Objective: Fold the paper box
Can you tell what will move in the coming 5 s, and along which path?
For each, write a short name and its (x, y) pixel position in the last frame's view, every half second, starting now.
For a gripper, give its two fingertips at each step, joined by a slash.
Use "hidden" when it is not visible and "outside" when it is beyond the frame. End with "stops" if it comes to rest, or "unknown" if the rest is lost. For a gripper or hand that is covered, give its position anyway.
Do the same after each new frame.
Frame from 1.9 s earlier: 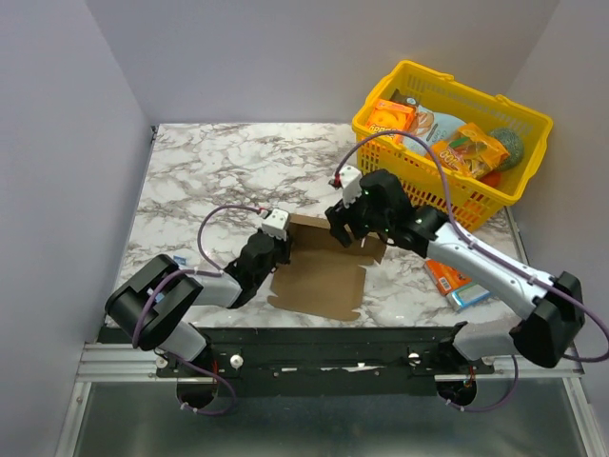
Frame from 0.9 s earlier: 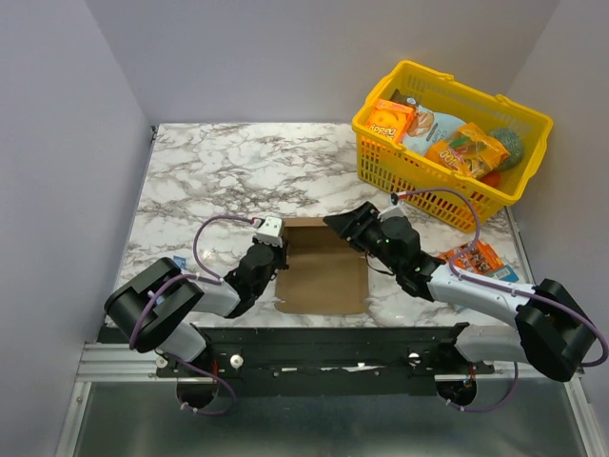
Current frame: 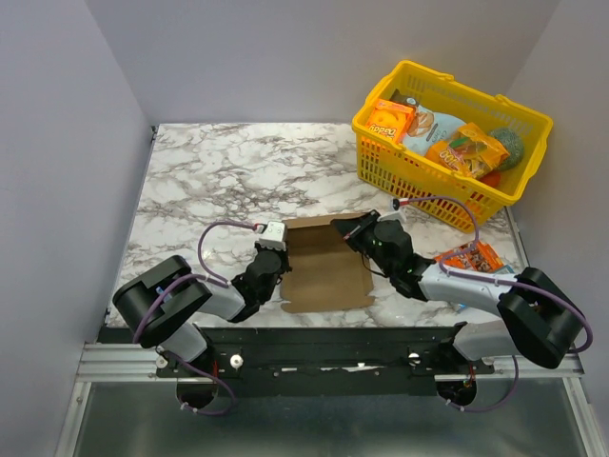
robot's left gripper: (285, 240)/(285, 240) (280, 234)/(280, 234) (274, 234)/(274, 234) (280, 237)/(289, 240) (267, 241)/(292, 247) (264, 241)/(286, 246) (279, 231)/(294, 236) (288, 233)/(296, 237) (292, 234)/(298, 237) (293, 235)/(298, 237) (289, 231)/(290, 231)
robot's right gripper: (335, 220)/(335, 220) (333, 223)/(333, 223) (334, 217)/(345, 224) (348, 220)/(368, 224) (345, 223)/(369, 224) (343, 221)/(366, 221) (342, 227)/(364, 229) (341, 228)/(363, 232) (348, 233)/(363, 238) (346, 227)/(358, 233) (355, 241)/(373, 247)

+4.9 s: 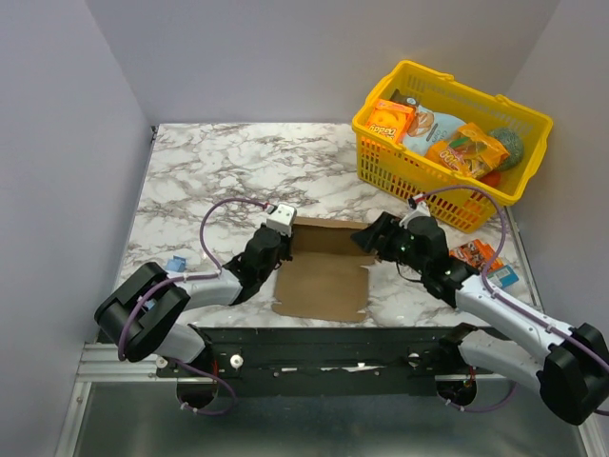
robot's left gripper: (290, 232)/(292, 232) (287, 230)/(287, 230) (287, 230)/(287, 230) (288, 230)/(288, 230) (289, 230)/(289, 230) (285, 227)/(285, 227) stops
robot's right gripper: (353, 235)/(371, 241) (355, 258)/(372, 263) (355, 257)/(370, 262) (360, 256)/(367, 258) (342, 250)/(348, 250) (336, 257)/(353, 255) (359, 216)/(383, 213) (356, 240)/(376, 235) (357, 242)/(360, 240) (342, 238)/(347, 236) (340, 240)/(358, 232)

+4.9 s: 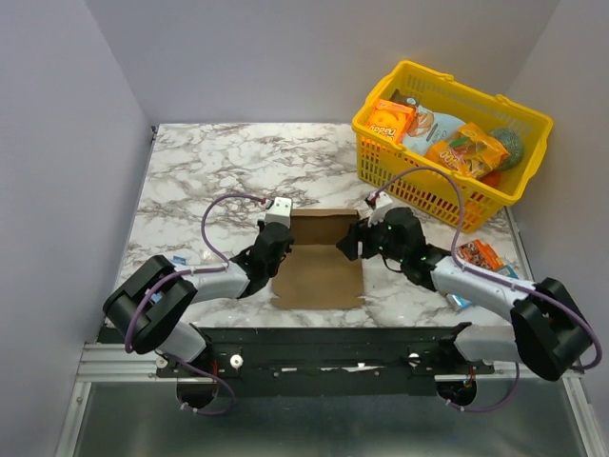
robot's right gripper: (337, 243)/(354, 235) (382, 211)/(399, 212) (368, 241)/(383, 239) (357, 241)/(369, 236) (346, 239)/(358, 232) (344, 230)/(351, 226) (345, 224)/(350, 222) (353, 217)/(354, 216) (355, 215)/(356, 215) (359, 216)/(360, 216) (361, 216)/(361, 216)

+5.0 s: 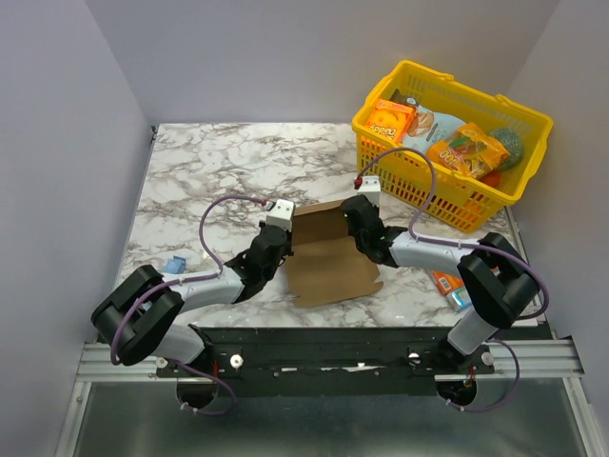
brown cardboard box: (329, 251) (327, 254) (321, 260) (320, 268) (318, 270) (313, 265) (314, 264) (316, 268) (316, 268) (313, 265) (306, 258)
robot's left gripper: (286, 227)/(286, 227) (285, 226)/(285, 226) (287, 223)/(287, 223) (296, 231)/(296, 231) (297, 235)/(297, 235) (297, 236)/(298, 237) (292, 218)/(317, 229) (249, 165)/(282, 167) (227, 246)/(252, 236) (258, 248)/(279, 241) (299, 197)/(317, 197)
robot's right gripper: (361, 216)/(361, 216) (358, 218)/(364, 218) (351, 241)/(372, 236) (334, 219)/(351, 208) (330, 239)/(342, 227) (338, 232)/(342, 229) (345, 245)/(346, 244) (335, 259)/(345, 257) (350, 240)/(368, 240) (350, 269)/(367, 268) (332, 289)/(351, 284)

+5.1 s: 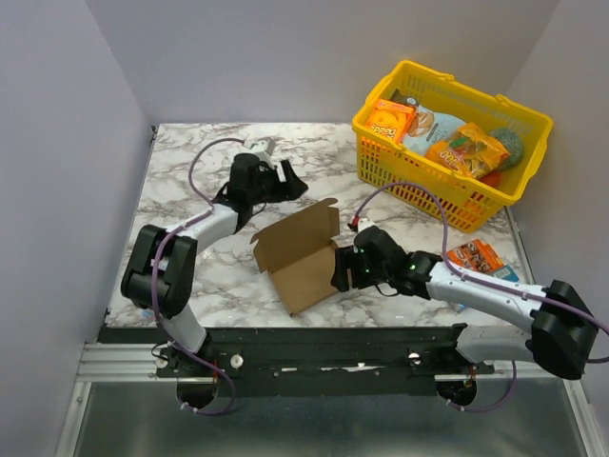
brown cardboard box: (304, 256) (304, 256) (304, 256) (304, 253) (315, 247) (319, 246) (319, 246) (323, 244) (325, 231) (325, 234) (325, 236)
robot's left gripper: (285, 187)/(305, 185) (238, 191)/(264, 189) (241, 230)/(266, 233) (242, 236)/(267, 240) (249, 212)/(271, 220) (268, 229)/(280, 235) (271, 228)/(274, 229) (282, 224)/(282, 224) (289, 207)/(289, 207) (293, 210)/(293, 210) (292, 214)/(292, 214)
robot's right gripper: (332, 280)/(353, 275) (342, 223)/(358, 214) (331, 217)/(342, 205) (331, 211)/(331, 211) (347, 209)/(347, 209) (350, 207)/(350, 207) (351, 209)/(351, 209) (358, 211)/(358, 211) (362, 205)/(362, 205) (363, 212)/(363, 212) (362, 213)/(362, 213)

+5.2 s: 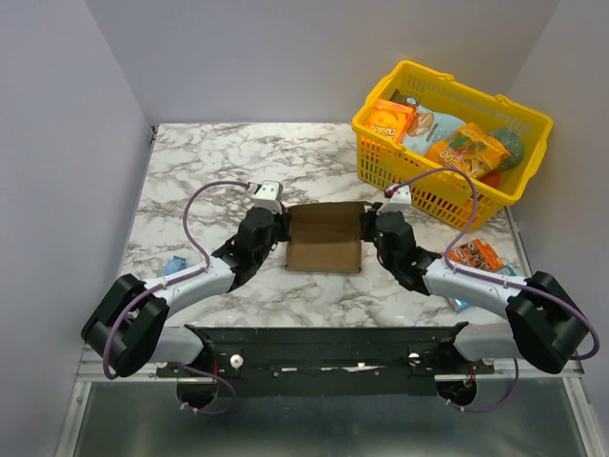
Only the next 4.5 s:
brown cardboard box: (324, 237) (324, 238) (323, 243) (321, 249) (329, 246) (333, 247) (336, 248) (338, 247) (341, 245) (344, 248)
robot's left gripper: (290, 216)/(290, 216) (291, 217)/(291, 217) (289, 228)/(289, 228) (286, 236)/(286, 236) (295, 242)/(295, 242) (284, 259)/(301, 266) (282, 259)/(307, 269) (288, 244)/(307, 248) (297, 237)/(307, 240) (303, 237)/(310, 239)
robot's right gripper: (360, 215)/(360, 215) (358, 222)/(358, 222) (356, 233)/(358, 234) (355, 253)/(371, 250) (343, 234)/(353, 231) (329, 250)/(337, 248) (327, 259)/(335, 257) (324, 258)/(336, 256) (325, 256)/(344, 245) (326, 260)/(341, 244)

